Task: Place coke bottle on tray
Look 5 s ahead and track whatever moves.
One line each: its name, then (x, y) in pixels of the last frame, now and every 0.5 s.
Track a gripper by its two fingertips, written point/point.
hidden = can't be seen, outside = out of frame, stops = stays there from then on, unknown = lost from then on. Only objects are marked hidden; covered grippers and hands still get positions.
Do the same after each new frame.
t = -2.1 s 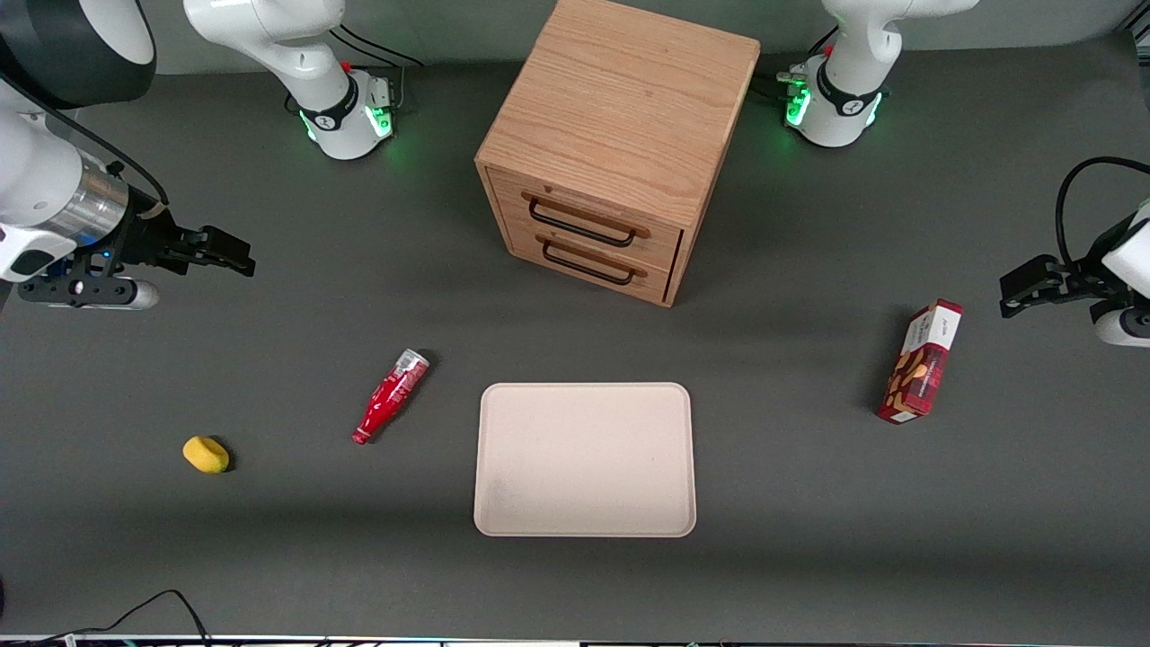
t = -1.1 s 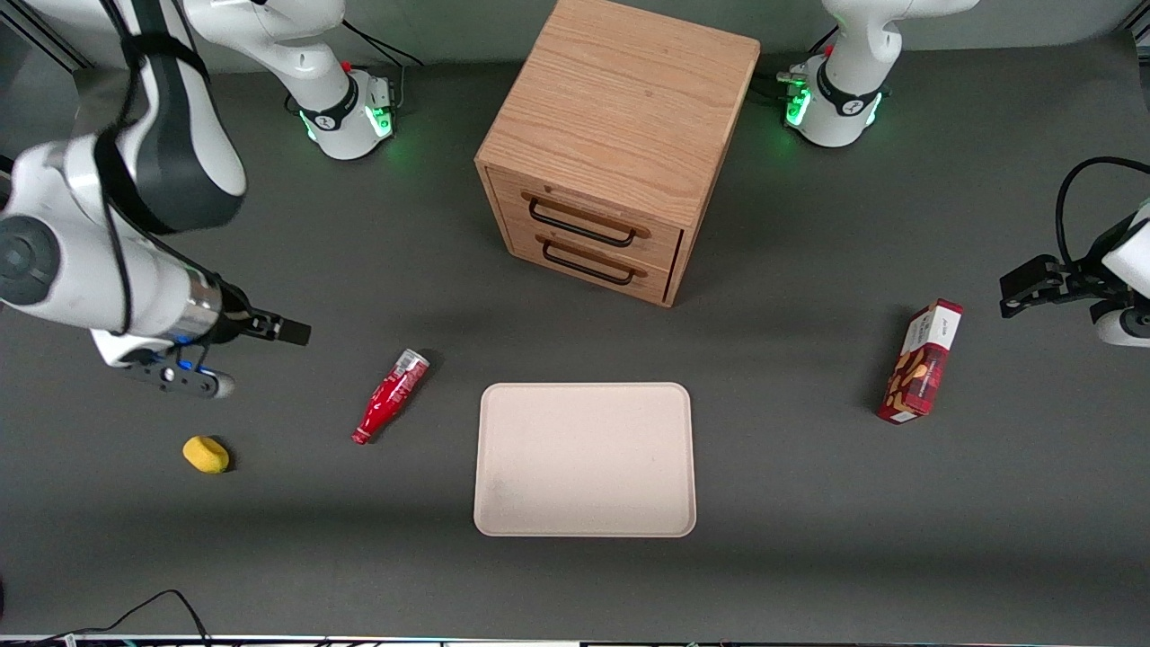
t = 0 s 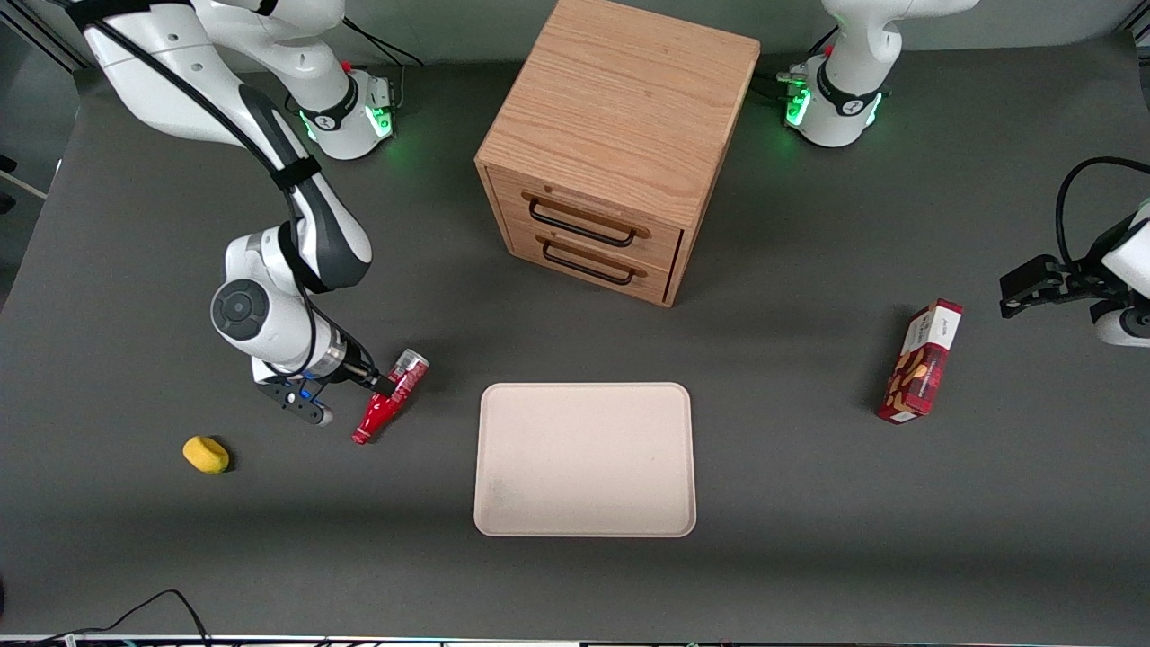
red coke bottle: (392, 395) (392, 395) (392, 395) (391, 396) (390, 398) (385, 400) (348, 390) (311, 380) (339, 386) (425, 422) (482, 449)
gripper: (351, 366)/(389, 390) (366, 377)/(403, 402) (372, 379)/(408, 404) (376, 381)/(410, 404) (383, 387)/(403, 401) (380, 392)/(401, 407) (345, 377)/(370, 394) (291, 355)/(320, 375) (309, 375)/(339, 392) (414, 409)/(447, 413) (474, 444)/(504, 443)

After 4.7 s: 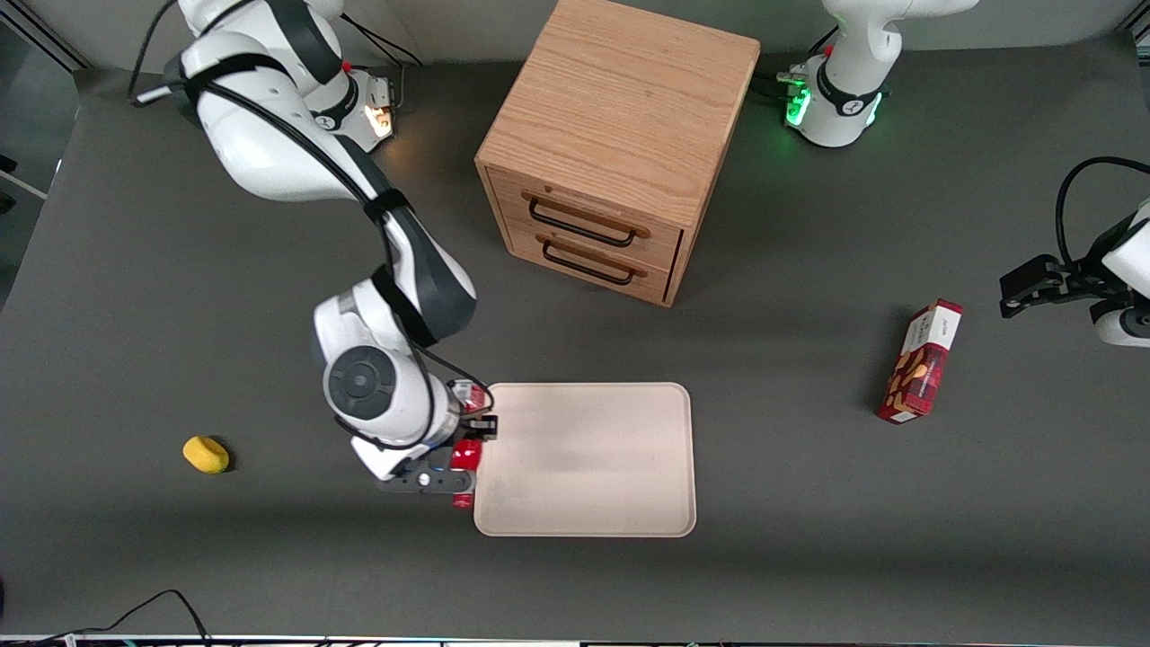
red coke bottle: (467, 442) (493, 455) (497, 460) (500, 461) (506, 462) (511, 462) stops
gripper: (448, 434)/(480, 435) (476, 450)/(505, 449) (482, 454)/(510, 454) (485, 455)/(513, 457) (478, 453)/(526, 457) (476, 454)/(524, 458) (475, 455)/(523, 458) (474, 455)/(523, 458) (466, 443)/(516, 446) (440, 408)/(496, 414) (354, 346)/(415, 356)

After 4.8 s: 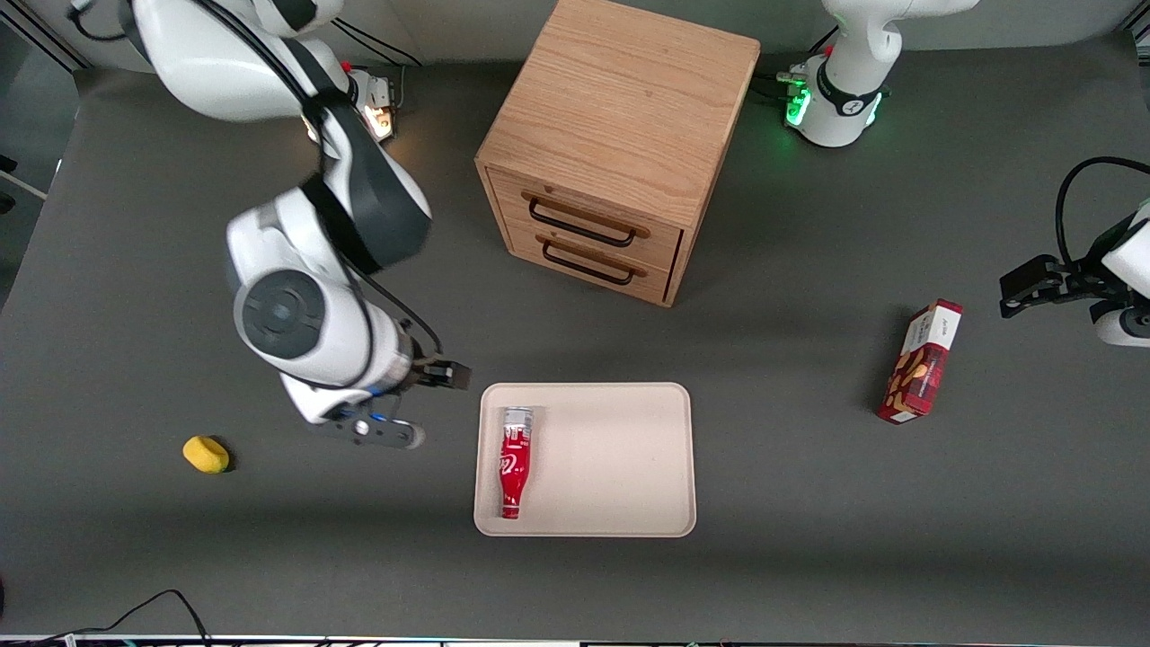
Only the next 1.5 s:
gripper: (398, 375)/(457, 384) (309, 297)/(372, 306) (232, 221)/(295, 222) (174, 217)/(235, 219)

